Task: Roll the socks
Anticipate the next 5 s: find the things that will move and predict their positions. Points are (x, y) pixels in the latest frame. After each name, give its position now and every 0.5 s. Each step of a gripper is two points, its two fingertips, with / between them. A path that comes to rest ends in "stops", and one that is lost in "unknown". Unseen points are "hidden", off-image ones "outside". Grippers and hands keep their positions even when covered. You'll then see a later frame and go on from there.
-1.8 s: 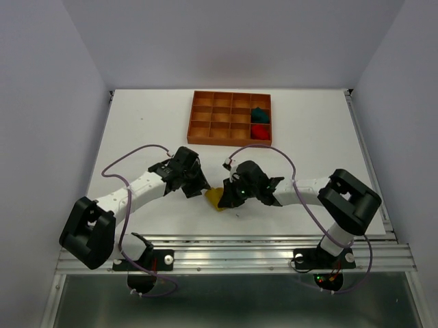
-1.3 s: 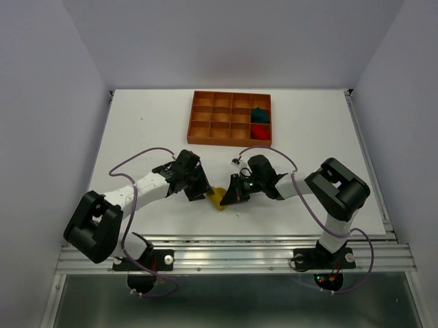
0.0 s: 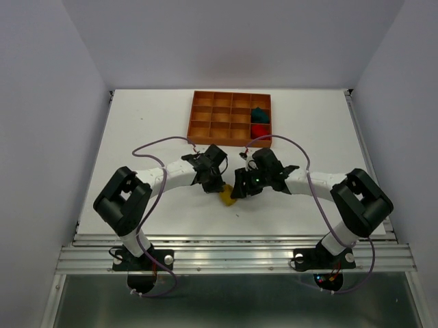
yellow sock roll: (228, 195) (228, 195) (227, 195) (227, 195) hidden hidden hidden (229, 195) (228, 194) (225, 189) (237, 168)
robot's left gripper: (220, 190)/(220, 190) (220, 192)/(220, 192) (219, 192)/(219, 192) (220, 192)/(220, 192) (220, 193)/(220, 193) (221, 194)/(221, 194) (222, 194)/(222, 194) (222, 194)/(222, 194) (217, 193)/(221, 192) (200, 168)/(206, 165) (190, 162)/(196, 159)
robot's right gripper: (231, 197)/(239, 194) (222, 199)/(231, 191) (219, 201)/(228, 193) (221, 205)/(229, 196) (218, 211)/(226, 201) (217, 207)/(226, 196) (221, 206)/(229, 196) (223, 207)/(230, 198) (227, 201)/(227, 200) (228, 193)/(229, 193) (240, 171)/(242, 171)

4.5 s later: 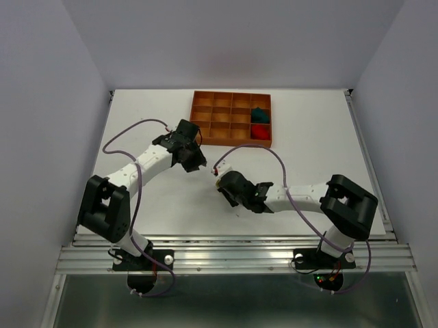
yellow sock roll: (225, 189) (237, 168) (256, 132) hidden hidden hidden hidden hidden hidden hidden hidden
robot's left gripper: (200, 168)/(206, 165) (190, 162)/(196, 159) (186, 147)/(195, 141) (178, 135)/(191, 127) (176, 135)/(190, 127) (176, 135)/(190, 129) (178, 138)/(191, 132) (182, 138)/(192, 133) (186, 139)/(191, 136) stops
robot's right gripper: (228, 193)/(229, 193) (240, 171)/(242, 171) (266, 125)/(268, 125) (283, 98)/(284, 98) (273, 95)/(274, 94) (265, 98)/(266, 97) (264, 100)/(265, 99) (263, 102)/(264, 101) (262, 108)/(263, 107) stops

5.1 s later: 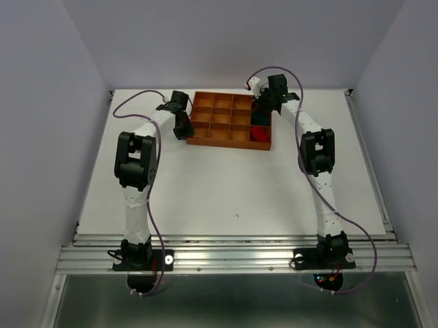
robot's right gripper: (262, 109)/(262, 108) (261, 109)/(266, 104) (260, 110)/(268, 103) (258, 110)/(268, 103) (256, 109)/(267, 103) (254, 102)/(265, 96) (254, 102)/(264, 97) (259, 102)/(262, 100) (255, 105)/(258, 103) (257, 104)/(261, 101) (254, 107)/(263, 100)

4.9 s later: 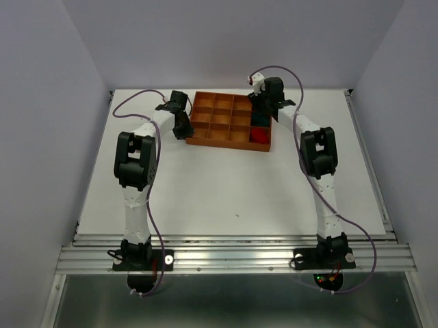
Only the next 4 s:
yellow sock roll: hidden hidden (261, 105) (261, 105) hidden (260, 104) (259, 102) (253, 101) (248, 101)
orange compartment tray: (230, 122) (230, 122) (230, 122) (230, 122) (230, 122) (230, 121) (229, 117) (225, 118) (221, 120)
dark green sock roll: (260, 119) (260, 119) (260, 119) (260, 119) (260, 119) (260, 118) (259, 115) (254, 115) (250, 115)
red sock roll: (259, 135) (259, 135) (259, 135) (259, 135) (259, 135) (260, 135) (259, 132) (255, 131) (251, 131)
robot's left gripper: (187, 138)/(191, 137) (187, 138)/(191, 137) (188, 138)/(192, 137) (188, 138)/(192, 137) (188, 138)/(192, 137) (188, 138)/(192, 137) (183, 126)/(189, 124) (176, 120)/(187, 115) (168, 127)/(182, 120)
robot's right gripper: (255, 107)/(264, 100) (254, 101)/(260, 98) (260, 94)/(260, 94) (257, 99)/(257, 99) (256, 100)/(256, 100) (261, 91)/(264, 90) (281, 80)/(305, 80) (307, 107)/(333, 114) (311, 124)/(335, 133)

